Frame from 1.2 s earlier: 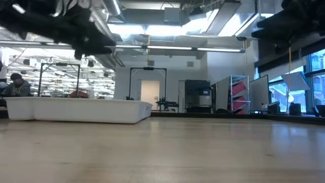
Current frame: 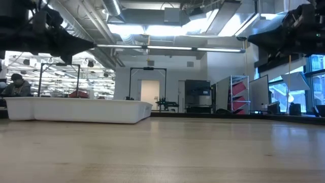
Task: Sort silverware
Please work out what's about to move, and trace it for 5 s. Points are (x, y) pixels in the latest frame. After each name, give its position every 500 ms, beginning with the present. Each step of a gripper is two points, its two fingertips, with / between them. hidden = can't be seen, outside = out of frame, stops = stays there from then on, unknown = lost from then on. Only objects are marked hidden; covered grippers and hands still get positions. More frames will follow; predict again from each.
robot's left gripper: (94, 47)/(94, 46) (84, 51)/(84, 50) (84, 46)/(84, 46) (82, 43)/(82, 43) (84, 45)/(84, 45) stops
robot's right gripper: (249, 36)/(249, 36) (254, 49)/(254, 50) (250, 61)/(250, 62) (250, 61)/(250, 62) (250, 61)/(250, 62) (253, 46)/(253, 47) (254, 48)/(254, 49) stops

